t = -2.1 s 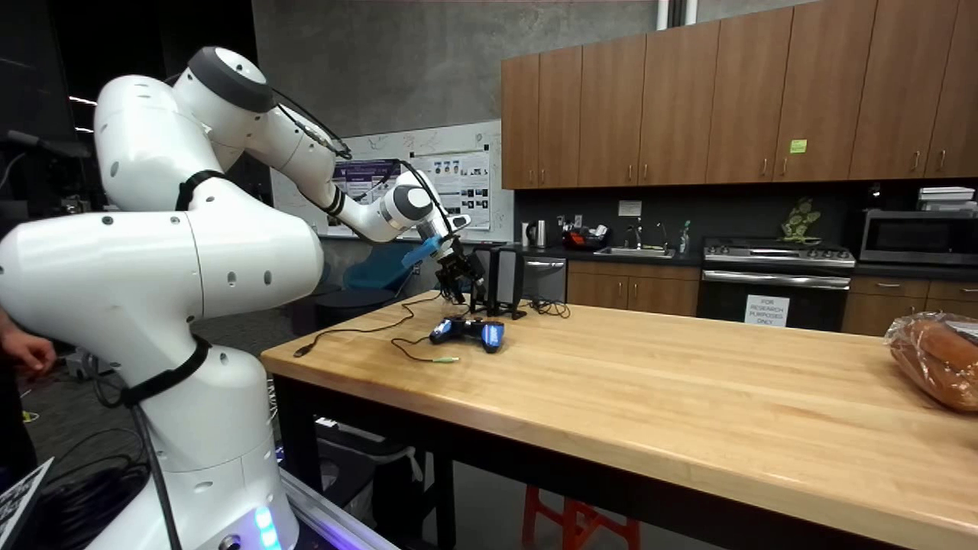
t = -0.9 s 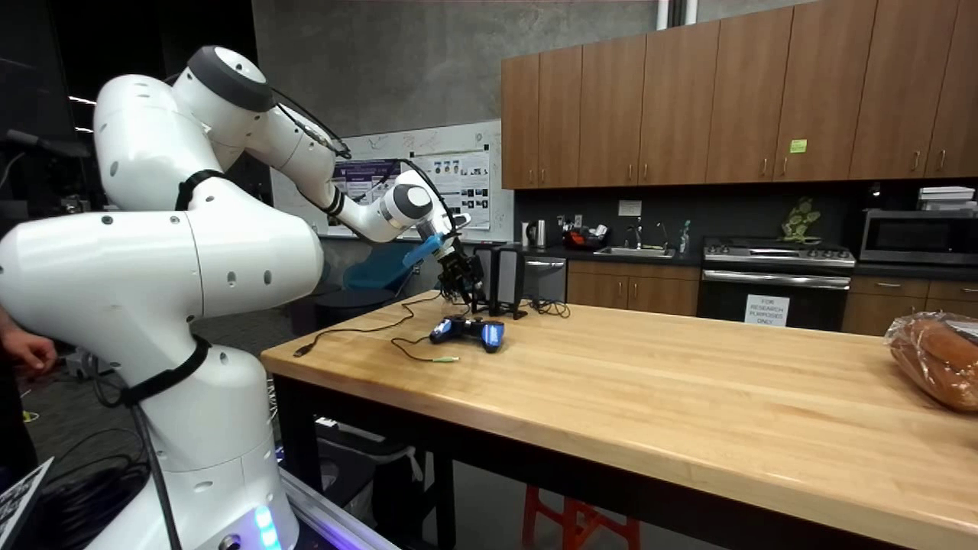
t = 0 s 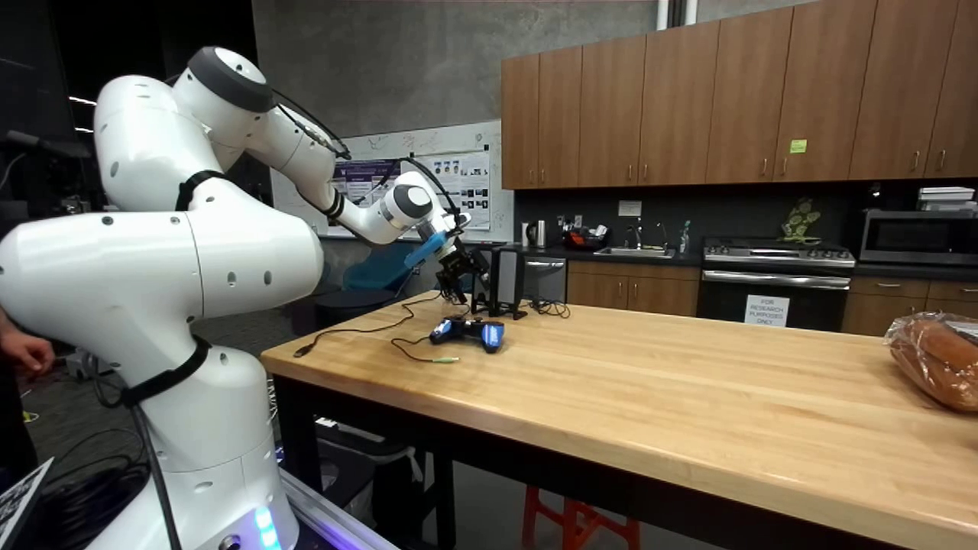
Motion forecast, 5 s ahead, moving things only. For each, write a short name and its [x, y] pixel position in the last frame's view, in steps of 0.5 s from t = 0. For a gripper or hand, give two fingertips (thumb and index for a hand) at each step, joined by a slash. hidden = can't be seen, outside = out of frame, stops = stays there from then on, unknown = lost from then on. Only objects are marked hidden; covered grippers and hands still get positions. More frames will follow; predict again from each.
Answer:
black and gray speaker: [483, 280] [487, 280] [494, 281] [494, 281] [494, 281] [513, 282] [532, 283] stops
black and gray speaker: [507, 281] [510, 281] [516, 283] [516, 283] [516, 283] [542, 283] [567, 283] stops
gripper: [488, 289]/[466, 302] [487, 294]/[473, 302] [485, 296]/[477, 301] [490, 290]/[470, 302] [494, 284]/[470, 301] [557, 248]/[531, 270] [557, 269]/[526, 289] [533, 295]/[498, 309] [510, 309]/[474, 314] [517, 300]/[483, 306] [520, 296]/[486, 305]

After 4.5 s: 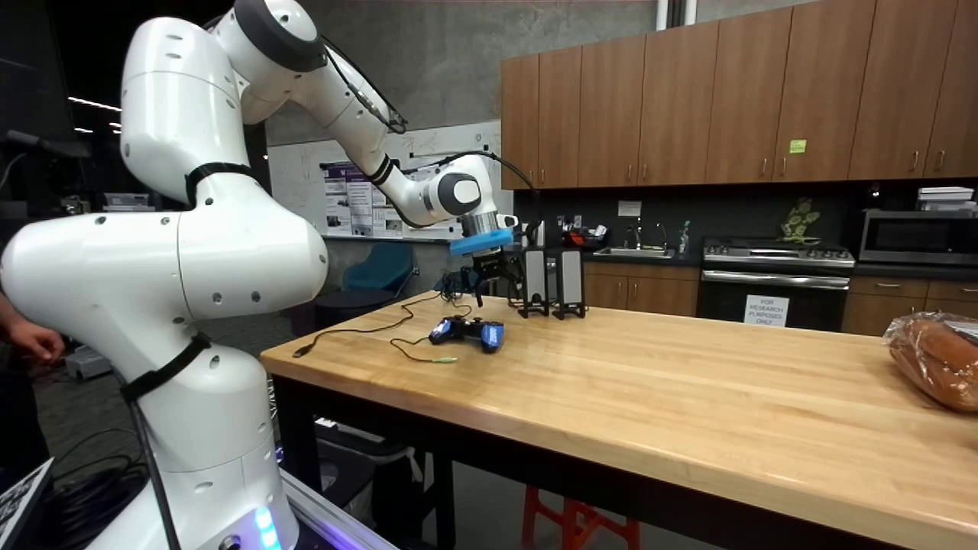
human hand: [47, 359]/[61, 356] [47, 358]/[61, 354] [44, 365]/[58, 362] [54, 364]/[67, 359] [64, 362]/[77, 357] [70, 362]/[82, 356] [64, 368]/[75, 362] outside outside outside outside

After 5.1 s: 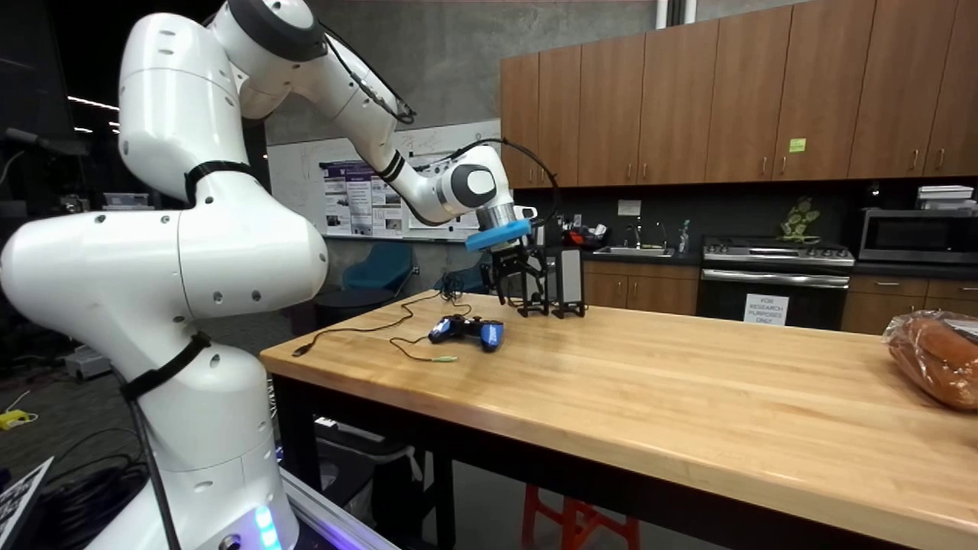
gripper: [540, 295]/[505, 304] [555, 289]/[516, 297] [523, 301]/[486, 294] [525, 296]/[493, 282] [534, 306]/[507, 286] [521, 310]/[502, 284] [526, 307]/[510, 280] [546, 316]/[530, 289] stops

